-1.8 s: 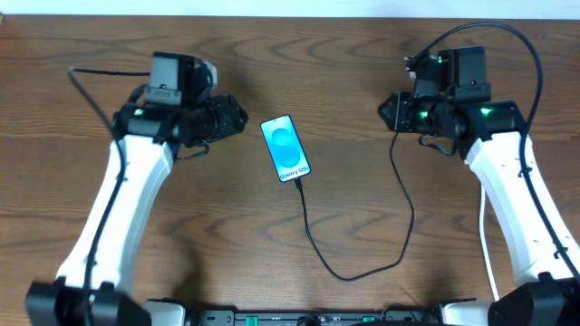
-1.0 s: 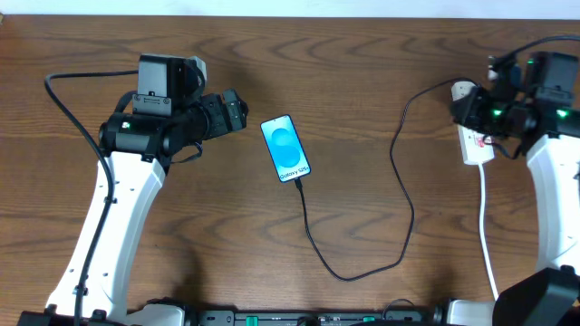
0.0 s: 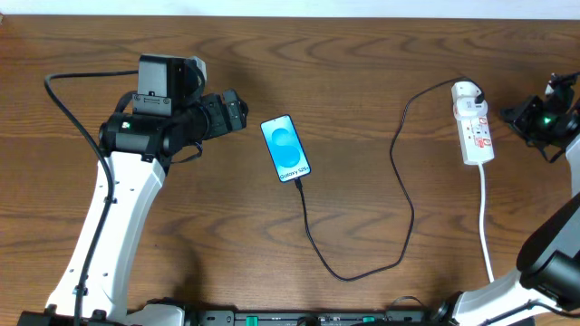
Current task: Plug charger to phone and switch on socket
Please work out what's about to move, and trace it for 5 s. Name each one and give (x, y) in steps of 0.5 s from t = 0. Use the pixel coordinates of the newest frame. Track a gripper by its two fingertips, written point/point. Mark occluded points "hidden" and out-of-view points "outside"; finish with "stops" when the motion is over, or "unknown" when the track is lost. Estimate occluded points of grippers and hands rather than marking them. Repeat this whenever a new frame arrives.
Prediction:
robot's right gripper: (504, 110)/(504, 110) (500, 111)/(500, 111) (494, 116)/(494, 116) (487, 116)/(487, 116) (485, 118)/(485, 118) (485, 118)/(485, 118) (483, 117)/(483, 117) (482, 117)/(482, 117) (482, 117)/(482, 117) (481, 118)/(481, 118) (479, 122)/(479, 122)

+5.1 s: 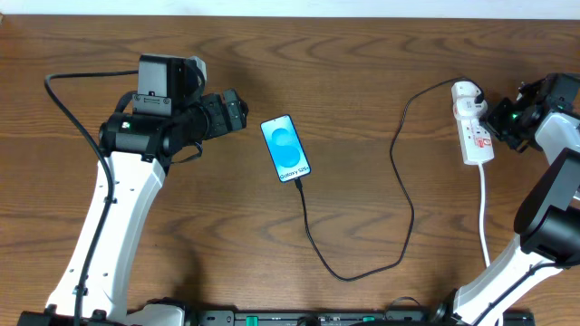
robot's right gripper: (479, 122)/(479, 122) (481, 123)/(481, 123) (534, 79)/(539, 85) (433, 106)/(481, 91) (436, 105)/(486, 91) (465, 65)/(531, 41) (455, 101)/(525, 74) (421, 177)/(480, 155) (408, 194)/(463, 173) (404, 201)/(454, 180) (404, 201)/(454, 180)

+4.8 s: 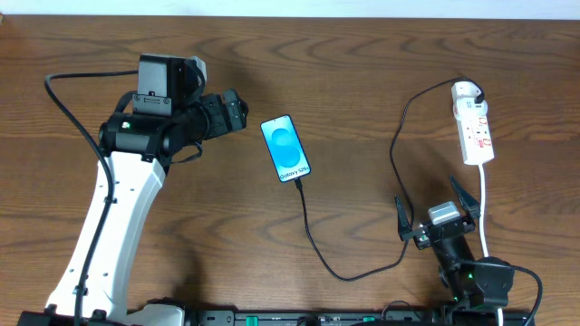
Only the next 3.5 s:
robot's left gripper: (208, 115)/(250, 104) (208, 114)/(249, 104) (189, 114)/(233, 103) (157, 139)/(206, 135) (152, 174)/(202, 174) (152, 186)/(201, 186) stops

